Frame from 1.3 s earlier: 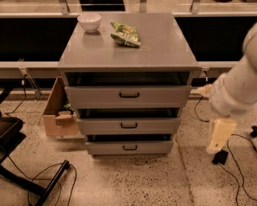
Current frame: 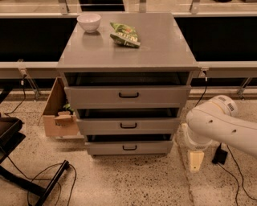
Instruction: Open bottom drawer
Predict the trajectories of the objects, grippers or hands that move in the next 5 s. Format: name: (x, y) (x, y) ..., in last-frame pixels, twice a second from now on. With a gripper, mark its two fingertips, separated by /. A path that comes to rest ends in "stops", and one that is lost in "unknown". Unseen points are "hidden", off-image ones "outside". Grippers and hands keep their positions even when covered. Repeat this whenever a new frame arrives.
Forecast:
robot gripper with cream fingers: (194, 171)/(184, 126) (182, 172)/(175, 130) (169, 172)/(165, 134) (156, 171)/(154, 137) (150, 171)/(149, 139) (149, 170)/(148, 140) (151, 171)/(150, 140) (152, 168)/(151, 140) (153, 166)/(151, 140) (152, 163)/(150, 141) (152, 158)/(151, 144)

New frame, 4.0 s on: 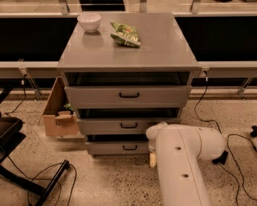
gray drawer with black handle: (129, 143) (129, 143) (130, 144) (130, 147) (130, 150) (130, 149) (130, 149) (130, 149) (130, 149) (130, 149) (130, 152)
robot gripper with cream fingers: (153, 166)/(151, 140) (152, 163)/(150, 141) (152, 158)/(151, 144) (152, 155)/(151, 148) (153, 157)/(152, 151) (153, 157)/(152, 151) (153, 158)/(152, 150) (153, 161)/(152, 147) (153, 166)/(151, 143) (155, 171)/(153, 147) (158, 173)/(157, 158)

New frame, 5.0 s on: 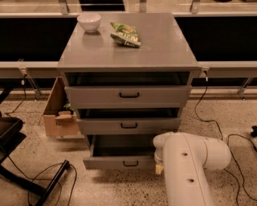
gray drawer with black handle: (130, 152) (130, 159) (131, 161) (131, 160) (131, 160) (131, 160) (131, 160) (131, 163) stops
robot gripper with cream fingers: (158, 173)/(157, 158) (161, 179)/(159, 164) (161, 179)/(160, 168) (161, 178)/(160, 169) (160, 181)/(159, 166) (161, 186)/(160, 166) (162, 192)/(161, 166) (165, 190)/(164, 178) (165, 187)/(165, 180) stops

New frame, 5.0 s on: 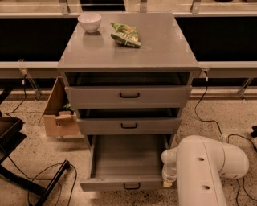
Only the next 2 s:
robot gripper with cream fingers: (167, 187)/(166, 180) (167, 192)/(166, 177) (167, 198)/(166, 174) (168, 200)/(166, 170) (169, 196)/(167, 164)

